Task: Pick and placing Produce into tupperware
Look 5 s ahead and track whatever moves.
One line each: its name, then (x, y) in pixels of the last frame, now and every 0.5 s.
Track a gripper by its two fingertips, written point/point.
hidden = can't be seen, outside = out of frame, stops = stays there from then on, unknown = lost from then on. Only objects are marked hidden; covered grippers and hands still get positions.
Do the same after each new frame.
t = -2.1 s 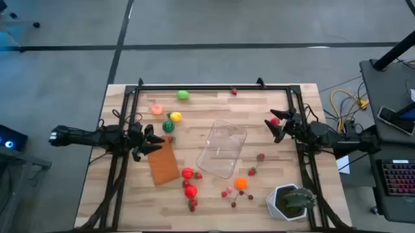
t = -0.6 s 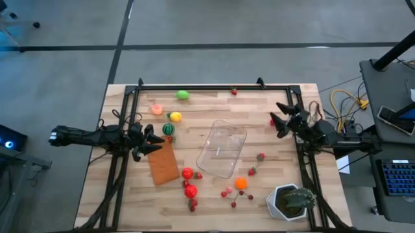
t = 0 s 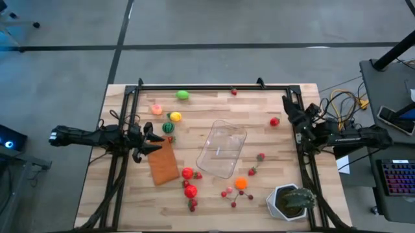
robot's left gripper: (166, 140)/(165, 146) (145, 99)/(149, 102) (142, 109)/(148, 109) (158, 93)/(164, 96) (138, 90)/(144, 94) (145, 97)/(149, 102) (148, 102)/(149, 108) (153, 106)/(154, 111) (157, 105)/(157, 110) (158, 108)/(158, 113) (155, 101)/(155, 107)
robot's right gripper: (284, 101)/(281, 96) (254, 85)/(264, 84) (252, 77)/(265, 74) (251, 82)/(264, 79) stops

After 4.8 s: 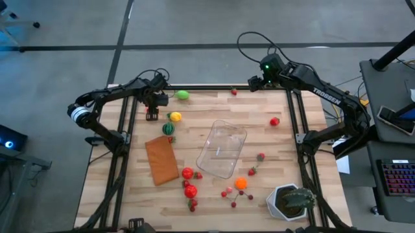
pink toy peach: (154, 110) (151, 109) (151, 109) (151, 109) (150, 109) (150, 109) (150, 109) (150, 109) (150, 109) (152, 107) (176, 101)
robot's left gripper: (155, 105)/(155, 111) (149, 102)/(150, 109) (147, 99)/(151, 106) (147, 101)/(154, 108) (144, 104)/(148, 107) (149, 98)/(156, 105) (147, 106)/(154, 113) (147, 105)/(154, 113) (148, 107)/(153, 115) (149, 107)/(153, 114) (179, 98)/(181, 105)

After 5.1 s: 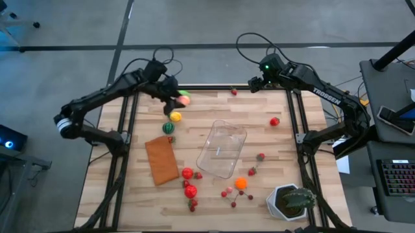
pink toy peach: (184, 100) (208, 124) (218, 134) (221, 140) (224, 142) (226, 141) (222, 145) (223, 144) (223, 144) (225, 143) (226, 142)
robot's left gripper: (185, 99)/(186, 107) (209, 124)/(208, 133) (218, 131)/(218, 139) (221, 130)/(222, 142) (209, 126)/(209, 138) (181, 132)/(183, 144) (166, 133)/(169, 144) (164, 125)/(167, 138) (164, 124)/(168, 136) (164, 122)/(168, 135) (164, 120)/(168, 133)
robot's right gripper: (253, 82)/(265, 77) (255, 93)/(265, 86) (265, 100)/(275, 94) (270, 104)/(280, 98) (268, 103)/(278, 96) (264, 103)/(276, 97) (265, 115)/(278, 114) (268, 119)/(280, 123) (272, 119)/(283, 124) (271, 119)/(280, 123) (271, 119)/(278, 123)

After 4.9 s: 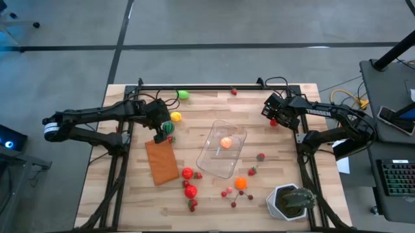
pink toy peach: (226, 142) (224, 142) (224, 144) (221, 141) (219, 139) stops
large red strawberry: (274, 122) (265, 117) (237, 131) (235, 140) (234, 149) stops
robot's right gripper: (271, 119)/(279, 123) (259, 113)/(266, 116) (231, 133)/(237, 130) (230, 137)/(240, 129) (256, 145)/(270, 140) (255, 158)/(268, 155) (254, 159)/(266, 156) (256, 157)/(265, 155) (259, 157)/(264, 156) (251, 148)/(255, 147) (227, 143)/(232, 140)

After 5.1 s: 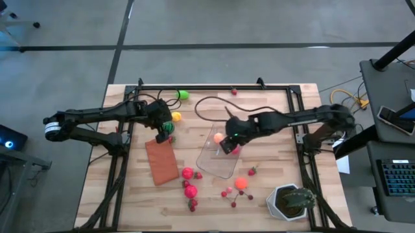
green toy watermelon: (168, 127) (168, 127) (168, 127) (167, 126) (165, 127) (163, 128) (163, 127) (163, 126) (182, 109) (207, 124) (218, 130)
robot's left gripper: (166, 120)/(170, 132) (166, 119)/(170, 131) (159, 124)/(168, 132) (164, 118)/(173, 126) (162, 121)/(171, 129) (159, 122)/(168, 130) (158, 122)/(167, 131) (159, 123)/(166, 130) (180, 104)/(185, 113) (207, 119)/(208, 130) (216, 123)/(220, 134)
robot's right gripper: (225, 145)/(232, 140) (231, 123)/(243, 118) (242, 118)/(255, 114) (245, 117)/(258, 112) (246, 117)/(258, 112) (246, 117)/(259, 111) (246, 117)/(259, 111) (246, 117)/(259, 111) (247, 115)/(259, 110) (267, 98)/(280, 95) (275, 96)/(288, 92)

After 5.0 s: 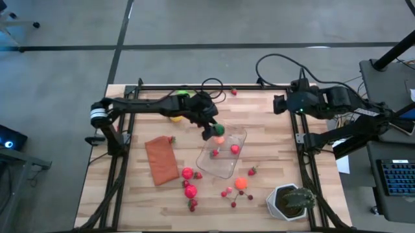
pink toy peach: (219, 138) (223, 139) (227, 140) (231, 140) stops
small leafy strawberry: (215, 153) (211, 158) (207, 164) stops
green toy watermelon: (218, 130) (220, 147) (222, 165) (222, 172) stops
robot's left gripper: (216, 123)/(220, 134) (184, 118)/(186, 133) (170, 128)/(170, 141) (171, 129)/(171, 141) (171, 132)/(172, 144) (172, 133)/(174, 144) (170, 132)/(172, 143) (170, 135)/(172, 142) (182, 128)/(183, 133) (174, 133)/(175, 137) (172, 132)/(173, 140)

